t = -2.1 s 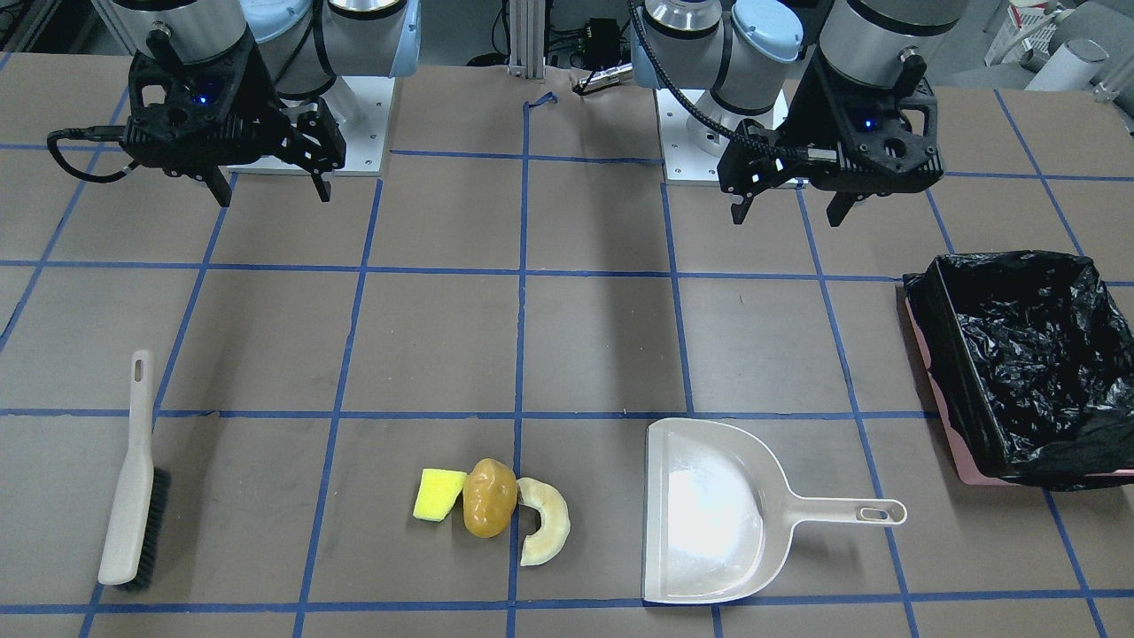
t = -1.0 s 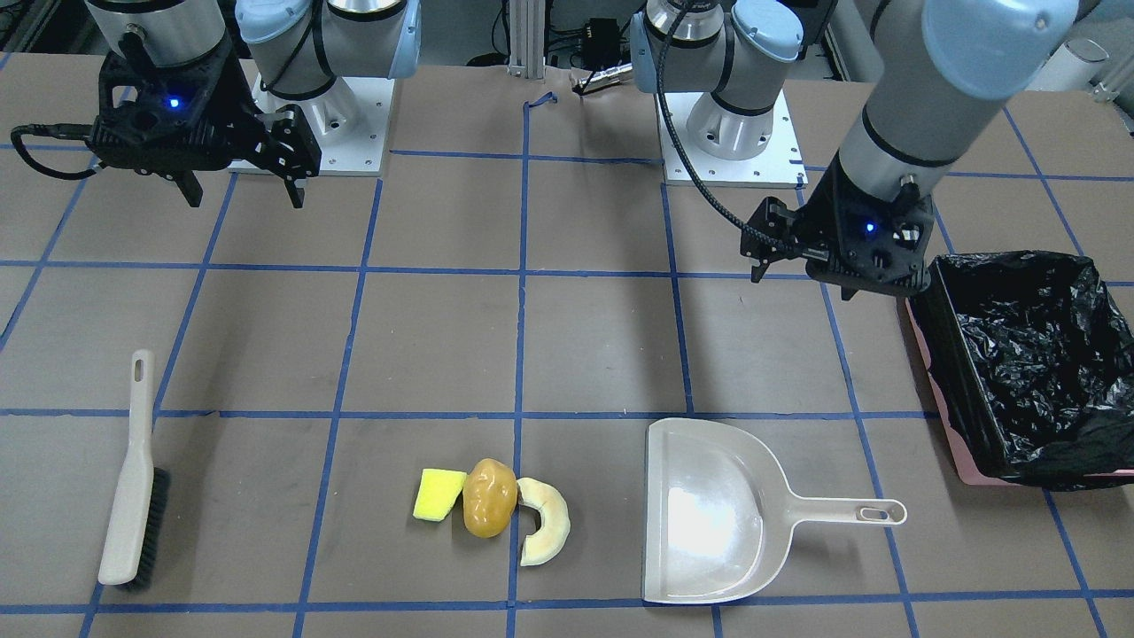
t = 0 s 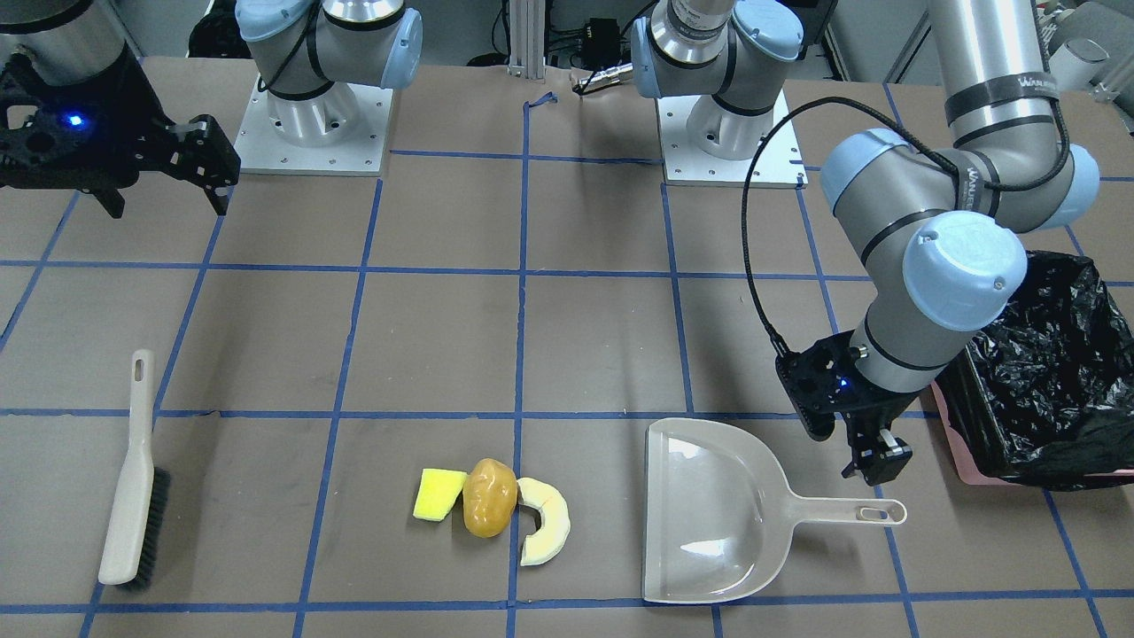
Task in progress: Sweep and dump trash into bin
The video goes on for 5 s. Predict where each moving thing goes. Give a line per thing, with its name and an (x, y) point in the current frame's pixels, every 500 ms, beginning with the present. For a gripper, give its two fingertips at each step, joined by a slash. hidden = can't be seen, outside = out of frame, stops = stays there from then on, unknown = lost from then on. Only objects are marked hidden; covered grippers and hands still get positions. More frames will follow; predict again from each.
white hand brush: (133, 487) (133, 487) (133, 487) (133, 487) (133, 487) (129, 492) (124, 498) (142, 494) (210, 470) (266, 453) (302, 448)
robot's left gripper: (845, 472)/(809, 405) (846, 536)/(834, 466) (875, 558)/(861, 487) (871, 544)/(853, 475) (864, 548)/(848, 482) (859, 544)/(845, 485) (858, 538)/(847, 492) (854, 528)/(849, 506) (854, 523)/(852, 514) (855, 530)/(849, 507) (852, 538)/(843, 497)
robot's right gripper: (222, 212)/(127, 214) (187, 264)/(103, 271) (181, 342)/(104, 350) (191, 368)/(119, 377) (188, 374)/(124, 381) (175, 378)/(142, 381) (162, 383)/(141, 385) (160, 387)/(138, 388) (233, 370)/(212, 369) (315, 336)/(295, 336) (350, 329)/(331, 329)

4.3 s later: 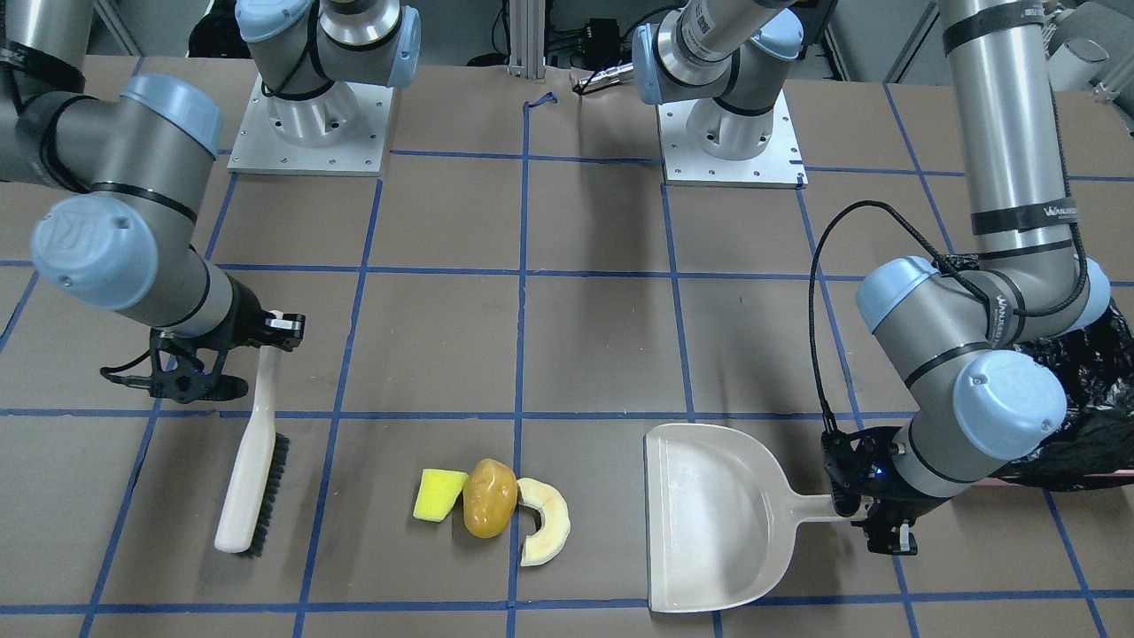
white hand brush: (253, 455) (289, 450) (324, 444) (351, 443) (370, 447) (388, 451) (399, 454) (408, 457) (419, 460) (438, 467) (458, 475)
white dustpan: (734, 516) (733, 516) (732, 516) (729, 516) (723, 517) (717, 517) (713, 517) (709, 517) (705, 517) stops
yellow sponge piece: (438, 493) (438, 493) (438, 493) (438, 493) (438, 493) (438, 493) (440, 494) (442, 495) (449, 498) (469, 504) (488, 510)
brown potato: (489, 498) (489, 498) (489, 498) (489, 498) (489, 498) (489, 498) (491, 499) (493, 500) (498, 503) (514, 509) (530, 516)
pale curved fruit slice: (546, 521) (546, 521) (546, 521) (546, 521) (546, 521) (546, 521) (546, 521) (546, 521) (548, 521) (561, 523) (574, 524)
robot's left gripper: (854, 524)/(851, 513) (854, 538)/(845, 498) (850, 535)/(841, 496) (848, 529)/(842, 500) (848, 528)/(842, 503) (836, 529)/(830, 503) (823, 528)/(818, 503) (818, 530)/(813, 505) stops
robot's right gripper: (289, 345)/(269, 344) (342, 331)/(322, 331) (362, 330)/(343, 329) (384, 339)/(366, 338) (412, 350)/(394, 348) (434, 346)/(415, 343) (453, 350)/(436, 347) (458, 351)/(440, 348) (459, 352)/(441, 348) (469, 358)/(451, 354) (501, 364)/(484, 360)

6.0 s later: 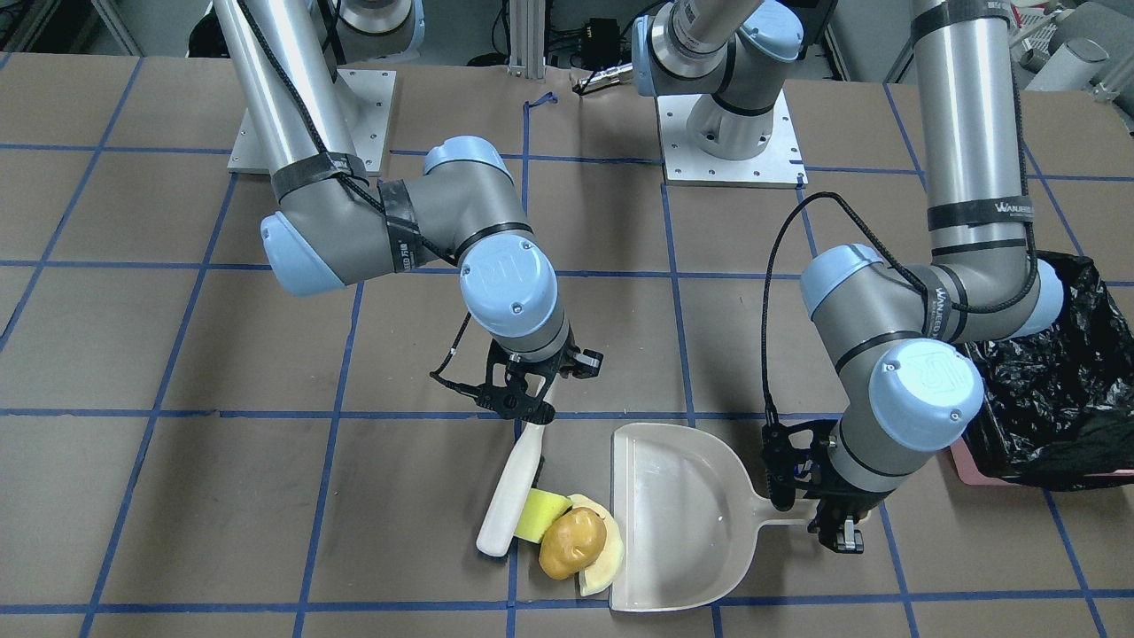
white hand brush: (516, 473) (545, 472) (574, 470) (597, 466) (615, 460) (632, 454) (580, 444) (526, 434) (441, 442) (315, 471) (178, 503)
yellow sponge piece: (540, 516) (570, 514) (600, 511) (624, 507) (641, 500) (659, 493) (648, 493) (637, 493) stops
brown potato: (572, 542) (598, 545) (625, 548) (643, 550) (655, 550) stops
pale curved fruit slice: (601, 544) (624, 554) (647, 564) (661, 570) (665, 572) stops
robot's right gripper: (564, 369)/(546, 364) (594, 371)/(577, 366) (623, 372)/(606, 366) (660, 365)/(642, 359) (686, 357)/(668, 351) (687, 346)/(669, 340) (666, 332)/(648, 326) (611, 314)/(593, 307) (488, 314)/(467, 311) (343, 328)/(319, 328) (206, 362)/(181, 363)

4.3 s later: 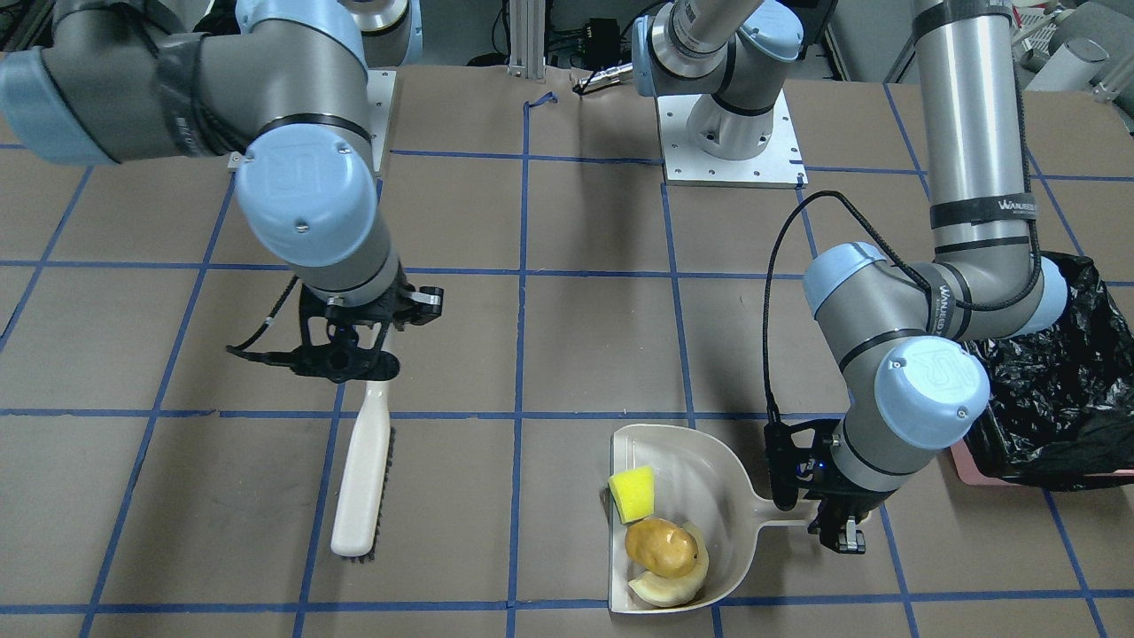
white hand brush: (365, 459) (228, 491) (132, 513) (120, 516) (119, 511) (120, 506) (120, 500) (124, 497) (129, 494) stops
white dustpan: (698, 516) (696, 518) (695, 520) (696, 521) (725, 503) (755, 483) (785, 463) (876, 420) (976, 373) (1070, 329) (1107, 323)
yellow sponge piece: (631, 493) (629, 494) (628, 495) (631, 496) (670, 470) (713, 442) (755, 415) (848, 373) (950, 330) (1046, 290) (1092, 284)
brown potato: (661, 546) (661, 548) (662, 550) (664, 551) (708, 525) (755, 496) (802, 468) (895, 422) (995, 374) (1089, 329) (1122, 321)
pale curved fruit slice: (672, 572) (670, 576) (671, 579) (673, 583) (713, 561) (755, 537) (797, 513) (890, 466) (991, 415) (1085, 368) (1116, 360)
robot's left gripper: (813, 530)/(809, 505) (812, 531)/(808, 505) (811, 530)/(805, 504) (819, 530)/(811, 504) (838, 522)/(828, 496) (839, 505)/(827, 478) (895, 466)/(881, 440) (1032, 419)/(1017, 396) outside outside outside
robot's right gripper: (401, 322)/(378, 321) (247, 348)/(223, 348) (168, 379)/(144, 380) (163, 392)/(141, 392) (168, 397)/(147, 397) (165, 395)/(144, 395) (162, 389)/(141, 389) (165, 384)/(144, 384) (176, 385)/(131, 384) (178, 383)/(111, 381) (159, 345)/(75, 343)

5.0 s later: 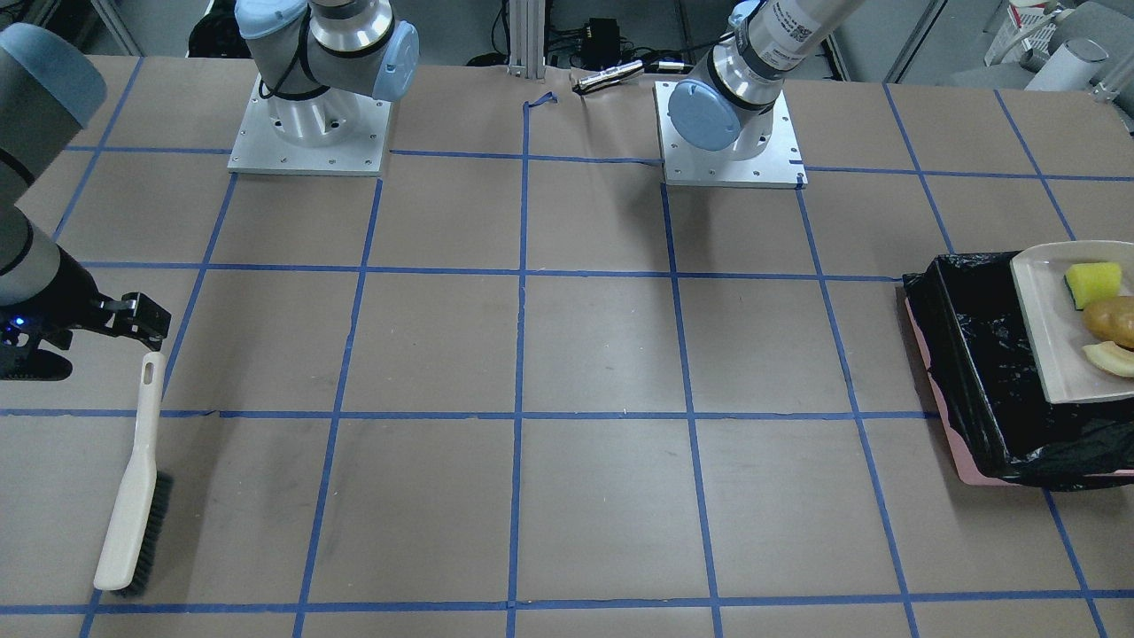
white dustpan: (1107, 323) (1105, 319) (1103, 315) (1110, 306) (1118, 297) (1104, 316) (1072, 359) (1038, 402) (944, 445) (865, 483) (787, 520)
yellow sponge piece: (1093, 284) (1042, 316) (994, 347) (987, 338) (979, 330) stops
brown potato: (1123, 321) (1059, 357) (997, 391) (990, 384) (983, 377) hidden hidden hidden (980, 374) stops
pale curved fruit slice: (1116, 360) (1109, 361) (1101, 362) (1086, 379) (1070, 395) hidden hidden hidden (1017, 399) stops
robot's left gripper: outside outside outside outside outside outside outside outside (1096, 437)/(1080, 412) (982, 493)/(972, 468) (917, 539)/(910, 512)
robot's right gripper: (159, 343)/(75, 342) (218, 291)/(125, 295) (296, 255)/(206, 254) (342, 240)/(254, 242) (338, 236)/(250, 240) (318, 236)/(231, 240) (318, 226)/(233, 223) (332, 222)/(246, 220) stops

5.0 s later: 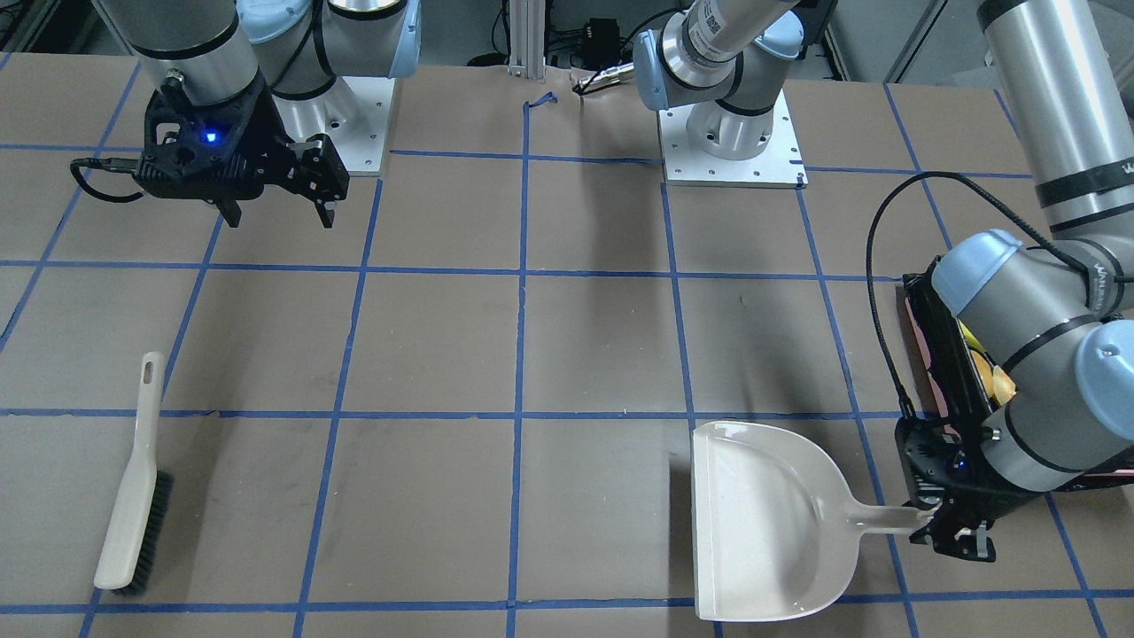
white dustpan: (785, 521) (769, 523) (754, 525) (738, 526) stops
robot's left gripper: (916, 539)/(908, 513) (872, 550)/(867, 524) (859, 550)/(855, 524) (856, 549)/(852, 523) (852, 545)/(848, 519) (850, 544)/(845, 517) (861, 564)/(849, 492) (882, 543)/(860, 468) (879, 480)/(821, 412) (846, 374)/(769, 336) (798, 301)/(717, 296)

